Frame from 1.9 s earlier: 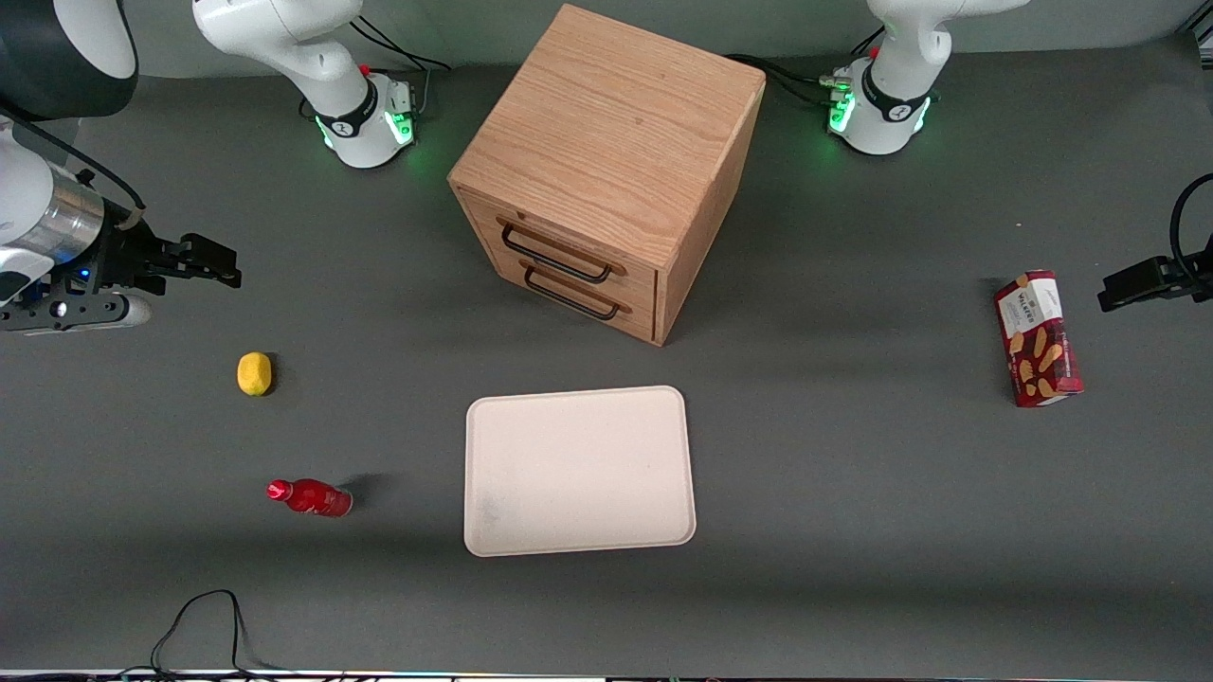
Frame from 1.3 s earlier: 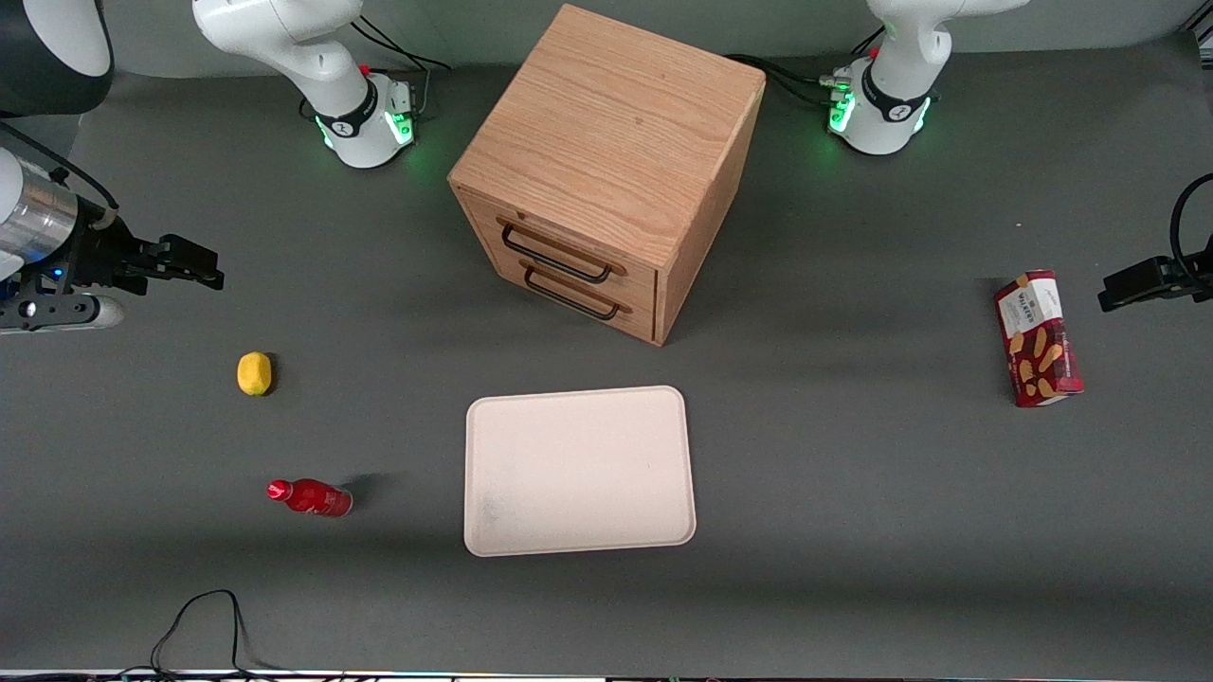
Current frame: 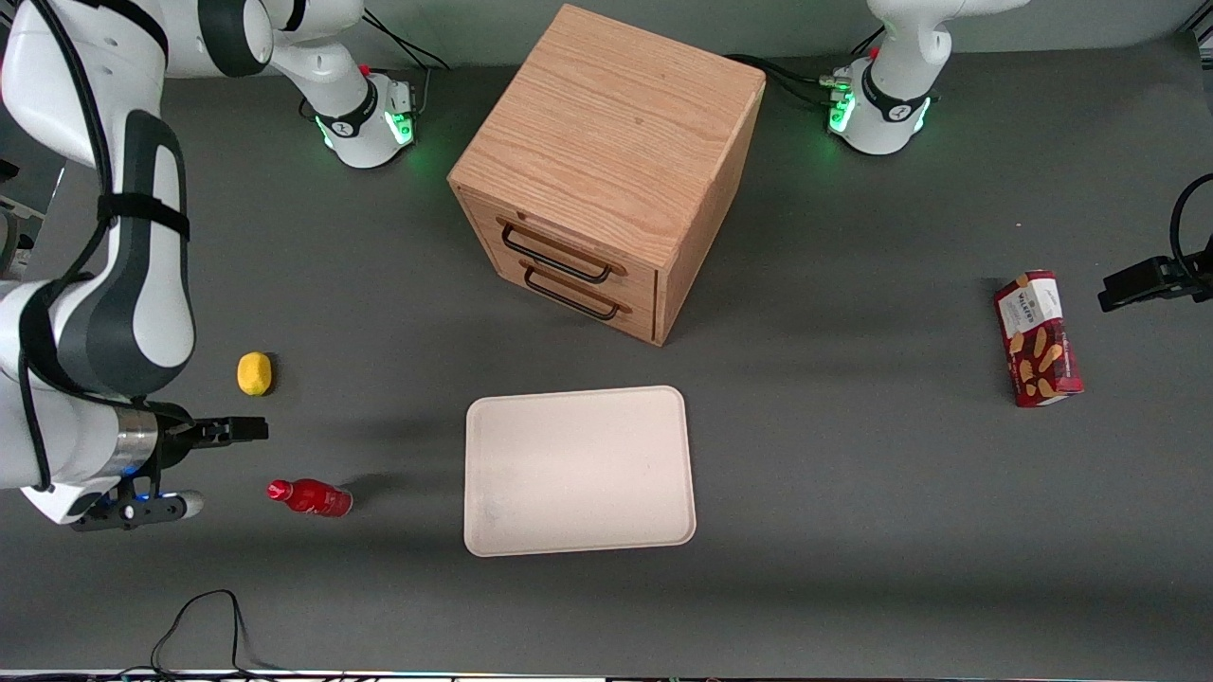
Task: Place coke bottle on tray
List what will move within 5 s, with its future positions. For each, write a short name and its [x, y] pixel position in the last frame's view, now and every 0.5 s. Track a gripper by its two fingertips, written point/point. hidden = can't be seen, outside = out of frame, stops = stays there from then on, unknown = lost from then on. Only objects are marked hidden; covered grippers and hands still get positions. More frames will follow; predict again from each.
red coke bottle: [313, 496] [313, 496] [313, 496] [313, 496] [313, 496] [313, 496] [310, 483] [272, 436] [213, 373] [206, 344] [258, 365]
gripper: [201, 439]/[264, 432] [232, 474]/[291, 465] [241, 492]/[299, 484] [250, 497]/[307, 489] [265, 496]/[305, 489] [277, 494]/[296, 491] [277, 488]/[296, 485] [234, 440]/[255, 437] [147, 357]/[172, 354] [146, 324]/[170, 320] [200, 347]/[225, 345]

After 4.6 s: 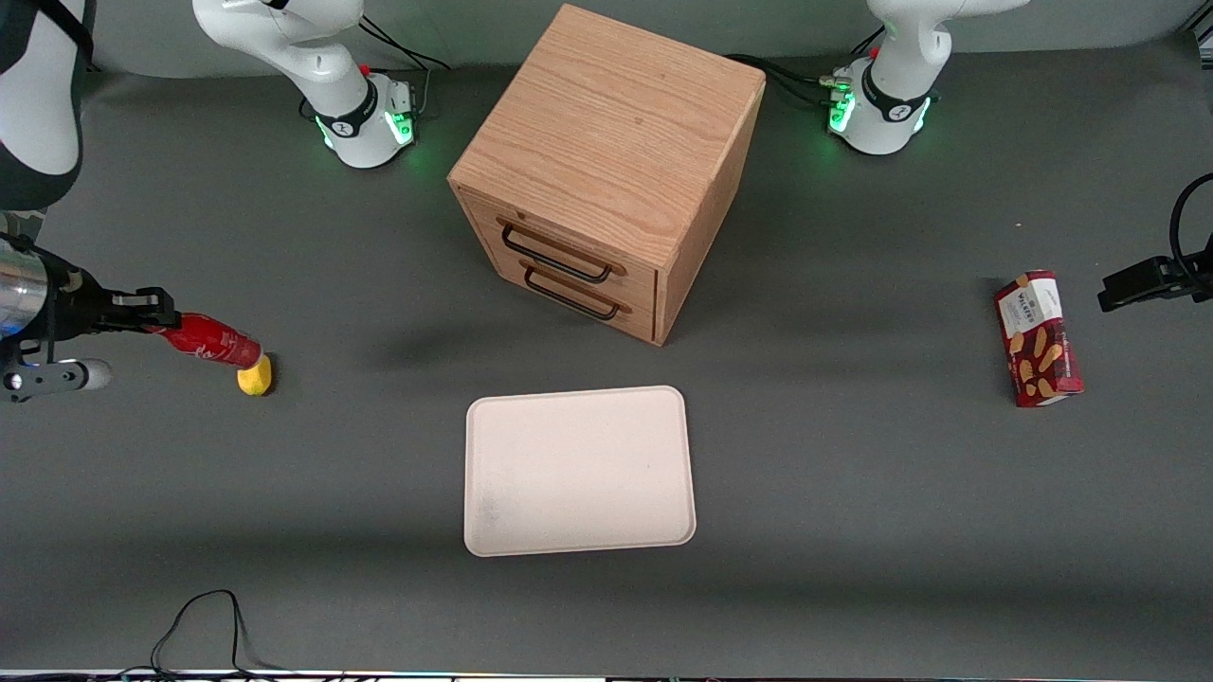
red coke bottle: [209, 339] [277, 375] [377, 415] [447, 447] [477, 494] [483, 508] stops
gripper: [154, 326]/[178, 322] [230, 361]/[255, 360] [354, 410]/[377, 410] [417, 430]/[438, 429] [447, 476]/[466, 477] [453, 489]/[472, 490] [458, 496]/[477, 498] [445, 498]/[488, 504] [436, 496]/[493, 504] [424, 484]/[482, 492] [352, 440]/[413, 447]

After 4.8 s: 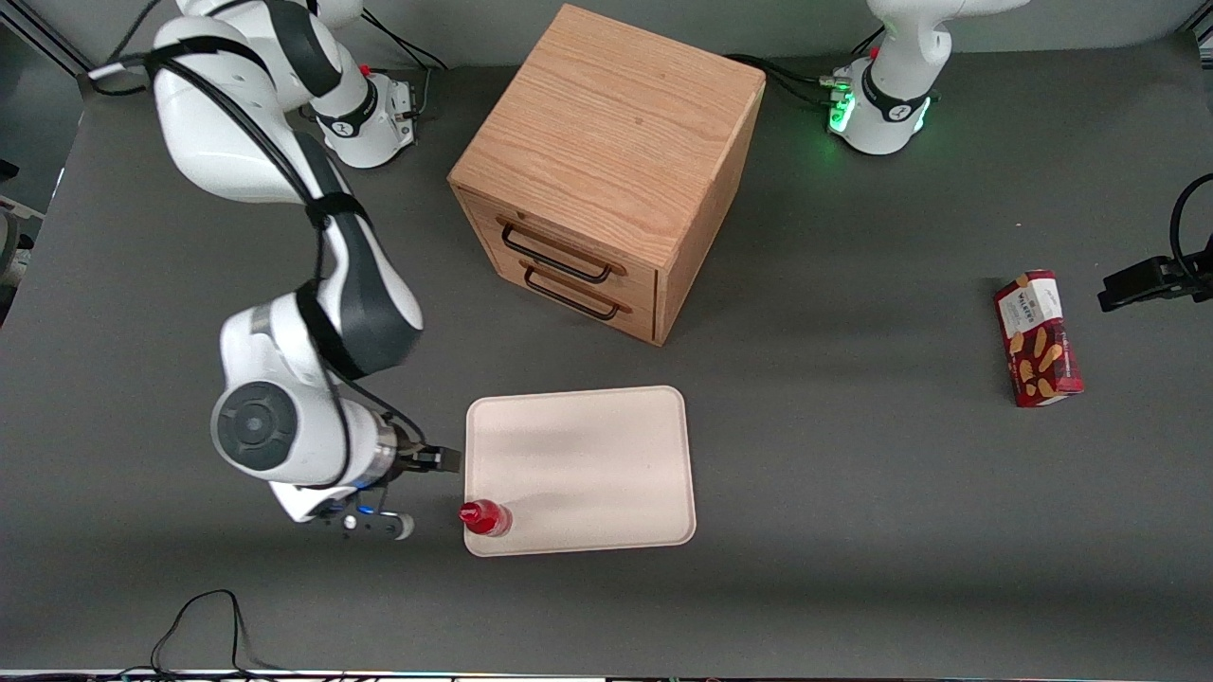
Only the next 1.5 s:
gripper: [388, 459]/[448, 464] [301, 396]/[363, 398] [206, 306]/[269, 305] [171, 286]/[236, 287]

